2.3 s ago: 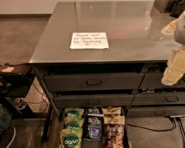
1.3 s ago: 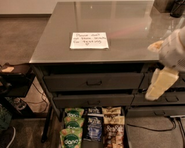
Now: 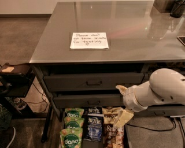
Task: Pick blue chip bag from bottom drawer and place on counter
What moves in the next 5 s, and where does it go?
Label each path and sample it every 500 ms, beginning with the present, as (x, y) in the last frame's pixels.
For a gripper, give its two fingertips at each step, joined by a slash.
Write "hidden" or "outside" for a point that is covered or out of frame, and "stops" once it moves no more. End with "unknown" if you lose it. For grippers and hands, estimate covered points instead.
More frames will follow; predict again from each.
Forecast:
robot gripper with yellow fingers: (116, 87)/(116, 126) (112, 90)/(116, 125) (109, 94)/(116, 126) (108, 98)/(116, 128) (108, 101)/(116, 129) (111, 109)/(118, 139) (111, 112)/(117, 141) (110, 114)/(114, 140) (106, 115)/(108, 141) (101, 114)/(102, 140) (98, 114)/(98, 140)

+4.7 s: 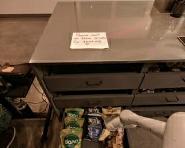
robot gripper with yellow fingers: (99, 114)/(100, 140) (98, 114)/(97, 140) (96, 114)/(95, 139) (94, 114)/(94, 139) (93, 115)/(95, 139) (93, 116)/(95, 139) (93, 118)/(95, 137) (92, 122)/(93, 133) (92, 124)/(92, 130) (92, 126)/(93, 128) (93, 127)/(94, 128)

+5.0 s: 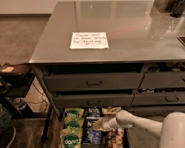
robot gripper with yellow fingers: (93, 127)/(94, 128) (93, 121)/(95, 135) (93, 116)/(95, 141) (93, 116)/(96, 143) (94, 116)/(97, 142) (96, 116)/(98, 141) (98, 116)/(99, 140) (97, 116)/(98, 140) (97, 118)/(97, 141) (96, 119)/(96, 142) (95, 120)/(95, 140)

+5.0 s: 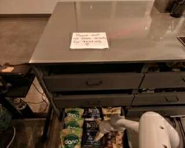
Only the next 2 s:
robot gripper with yellow fingers: (95, 120)/(95, 140) (94, 123)/(95, 139) (94, 125)/(95, 138) (94, 125)/(95, 136) (95, 123)/(95, 134)

